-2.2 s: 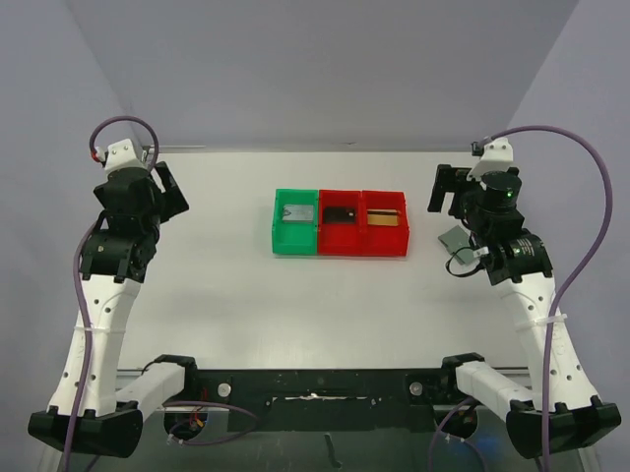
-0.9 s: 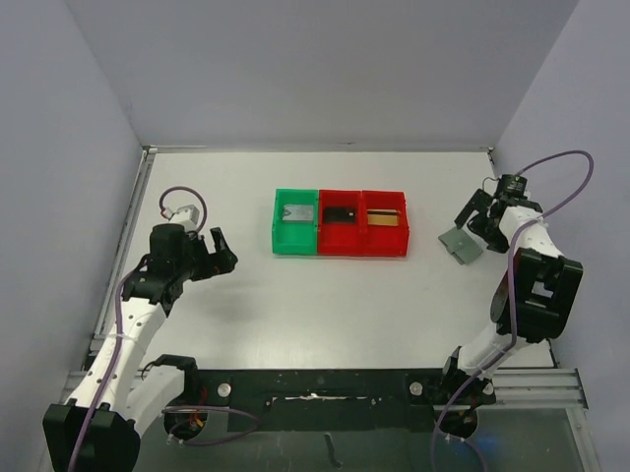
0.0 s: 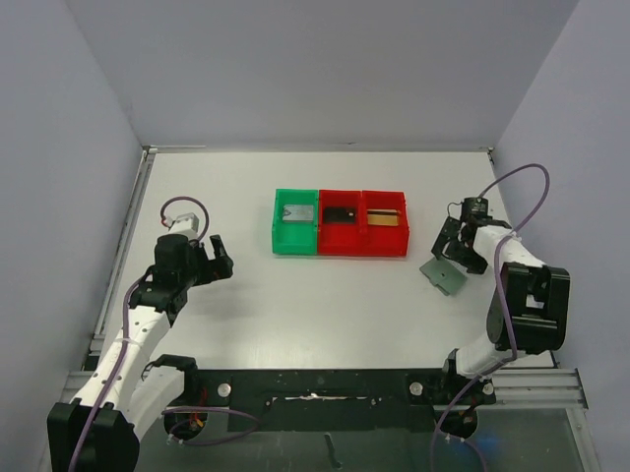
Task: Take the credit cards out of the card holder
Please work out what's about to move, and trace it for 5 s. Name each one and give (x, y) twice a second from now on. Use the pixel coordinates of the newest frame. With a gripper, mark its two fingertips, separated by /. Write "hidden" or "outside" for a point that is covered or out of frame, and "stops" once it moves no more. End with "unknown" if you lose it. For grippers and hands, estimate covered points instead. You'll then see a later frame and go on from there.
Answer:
green card holder: (443, 274) (443, 274) (435, 285) (421, 295) (400, 300) (378, 303) (362, 305) (348, 307) stops
robot's left gripper: (202, 268)/(231, 262) (202, 267)/(232, 262) (203, 268)/(233, 263) (204, 270)/(233, 264) (204, 269)/(233, 264) (214, 264)/(243, 261) (283, 291)/(302, 292) (330, 281)/(346, 285) (338, 297)/(351, 301) (340, 301)/(348, 304) (342, 303)/(344, 304)
robot's right gripper: (440, 257)/(467, 270) (453, 239)/(478, 252) (431, 273)/(452, 287) (399, 282)/(420, 293) (419, 268)/(441, 280) (376, 298)/(389, 303) (351, 302)/(362, 304) (360, 296)/(369, 299) (355, 302)/(363, 305) stops

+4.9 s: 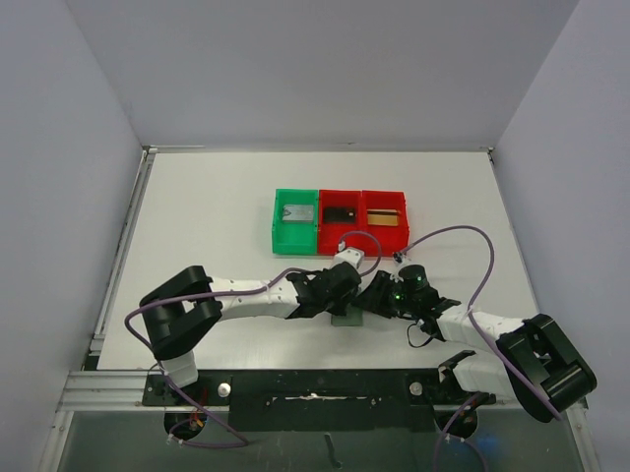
green card holder: (348, 307) (345, 309) (345, 310) (345, 310) (344, 310) (344, 310) (344, 310) (339, 308) (334, 306) (331, 305) (330, 310)
robot's left gripper: (343, 302)/(345, 303) (342, 303)/(348, 306) (337, 303)/(346, 307) (338, 304)/(343, 306) (336, 303)/(340, 305) (321, 298)/(326, 300) (320, 302)/(325, 304) (319, 299)/(320, 299) (321, 293)/(322, 293) (322, 295)/(322, 295) (327, 297)/(327, 297)
robot's right gripper: (353, 303)/(359, 305) (356, 308)/(358, 309) (356, 308)/(357, 309) (356, 308)/(357, 308) (355, 307)/(356, 308) (355, 309)/(356, 309) (355, 309)/(356, 310) (354, 306)/(360, 309) (347, 296)/(359, 300) (337, 299)/(343, 301) (343, 291)/(351, 294)

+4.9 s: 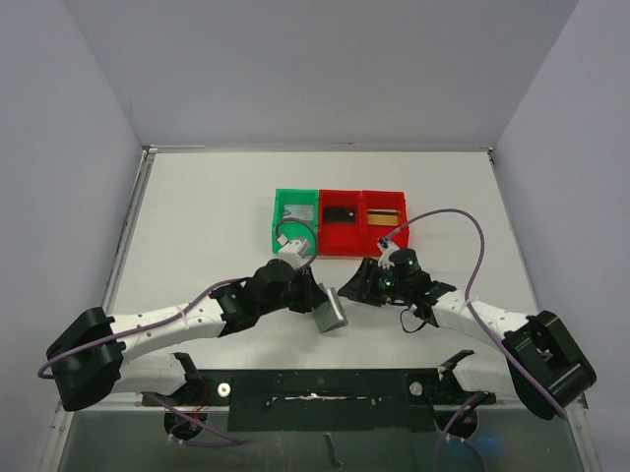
green card holder: (330, 310) (329, 315) (314, 319) (314, 319) (314, 320) stops
robot's left gripper: (327, 297)/(327, 297) (299, 309)/(299, 309) (277, 326)/(278, 325) (276, 325)/(277, 325) (276, 324)/(277, 324) (277, 325)/(278, 325) (273, 328)/(280, 326) (277, 331)/(290, 327) (281, 329)/(290, 326) stops
robot's right gripper: (339, 292)/(347, 295) (346, 287)/(368, 295) (346, 279)/(362, 293) (318, 286)/(338, 294) (293, 302)/(308, 305) (285, 306)/(296, 310) (295, 318)/(301, 320) (299, 320)/(302, 321) (297, 316)/(300, 317) (314, 300)/(327, 302) (324, 304)/(338, 305)

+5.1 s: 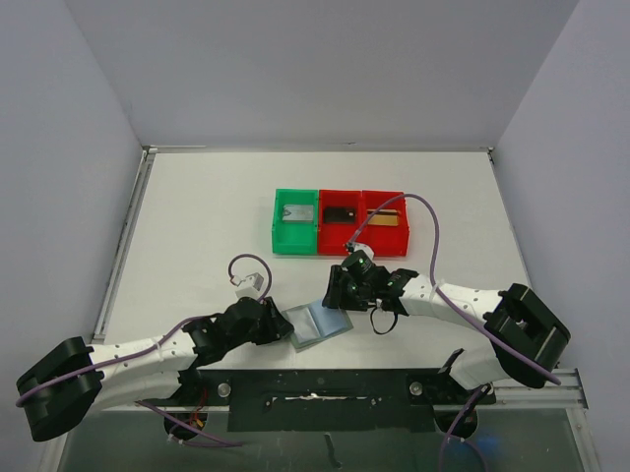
robot's right gripper: (324, 304)/(338, 305) (327, 308)/(336, 308) (325, 309)/(333, 309) (317, 310)/(324, 310) (289, 312)/(295, 313) (302, 300)/(315, 301) (325, 308)/(339, 308) (327, 313)/(333, 312) (326, 311)/(329, 311) (326, 311)/(329, 310) (316, 315)/(335, 310)

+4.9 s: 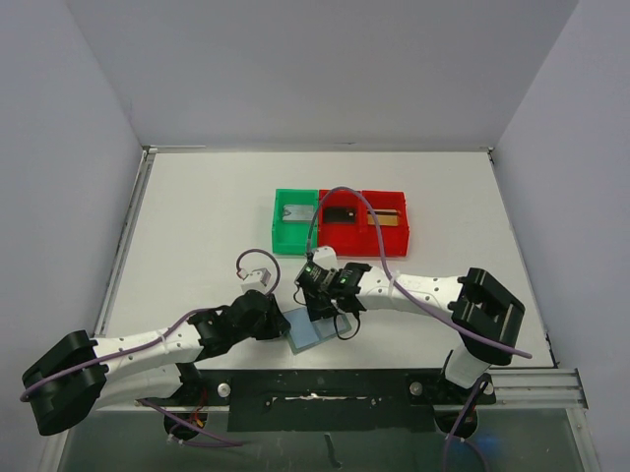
robot's left gripper: (286, 325)/(289, 325) (286, 325)/(289, 325) (286, 325)/(289, 324) (283, 324)/(289, 323) (273, 322)/(288, 319) (280, 322)/(295, 320) (283, 323)/(292, 322) (284, 324)/(291, 323) stops
robot's right gripper: (317, 313)/(333, 308) (319, 315)/(329, 312) (306, 318)/(313, 316) (285, 325)/(296, 321) (288, 317)/(302, 315) (318, 315)/(336, 312) (311, 318)/(334, 312) (313, 320)/(337, 312) stops

